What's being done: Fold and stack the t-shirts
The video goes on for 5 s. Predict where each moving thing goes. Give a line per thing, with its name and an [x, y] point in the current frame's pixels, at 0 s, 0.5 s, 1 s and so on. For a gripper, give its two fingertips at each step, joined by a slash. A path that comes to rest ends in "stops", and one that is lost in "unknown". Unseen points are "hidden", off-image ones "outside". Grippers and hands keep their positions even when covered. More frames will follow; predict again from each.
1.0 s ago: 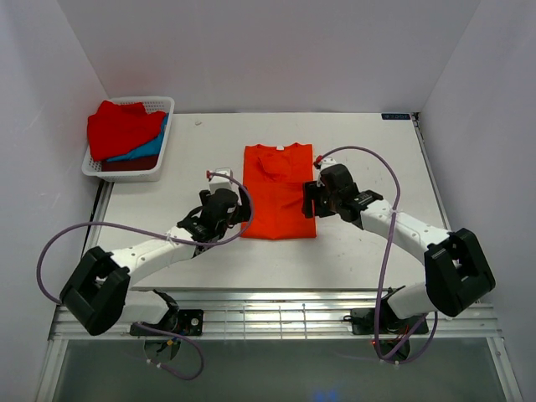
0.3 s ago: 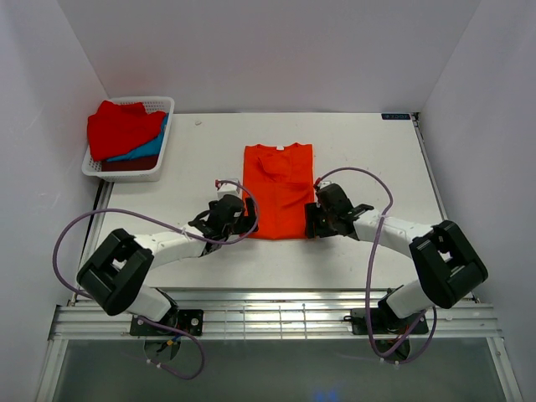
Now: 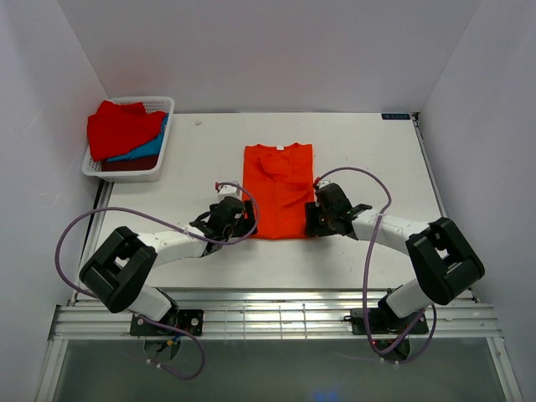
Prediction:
orange t-shirt: [279, 192] [279, 192] [274, 208] [278, 239] [281, 258] [278, 244] [279, 230] [280, 223] [281, 221] [282, 216] [284, 209]
robot's left gripper: [233, 225]/[255, 223] [240, 227]/[249, 226] [244, 238]/[244, 238] [250, 283]/[250, 283] [249, 292]/[249, 292] [236, 255]/[236, 255] [241, 213]/[241, 213] [253, 202]/[253, 202] [258, 193]/[258, 193] [251, 184]/[269, 184] [256, 173]/[259, 173]
robot's right gripper: [306, 232]/[319, 230] [305, 230]/[312, 229] [304, 240]/[304, 240] [303, 291]/[303, 291] [303, 293]/[303, 293] [311, 264]/[311, 264] [307, 231]/[307, 231] [311, 212]/[311, 212] [313, 208]/[314, 207] [312, 197]/[314, 196] [310, 172]/[313, 172]

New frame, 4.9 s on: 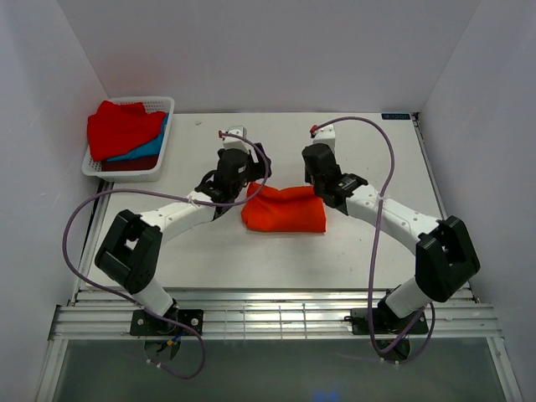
orange t-shirt: [284, 209] [284, 209] [284, 209] [287, 210] [289, 211] [289, 211] [289, 211] [289, 211] [286, 211] [289, 200] [316, 162]
robot's left gripper: [247, 163]/[269, 161] [277, 197]/[277, 197] [289, 207]/[289, 207] [289, 223]/[289, 223] [288, 217]/[289, 217] [255, 198]/[276, 197] [260, 211]/[276, 210] [259, 213]/[274, 212] [259, 213]/[275, 212] [253, 206]/[272, 204] [237, 202]/[258, 199]
robot's right gripper: [312, 167]/[320, 167] [292, 201]/[293, 201] [287, 204]/[287, 204] [280, 180]/[280, 180] [292, 178]/[305, 175] [301, 207]/[325, 202] [310, 212]/[332, 212] [298, 212]/[316, 212] [288, 215]/[300, 214] [299, 208]/[300, 208] [326, 156]/[328, 156]

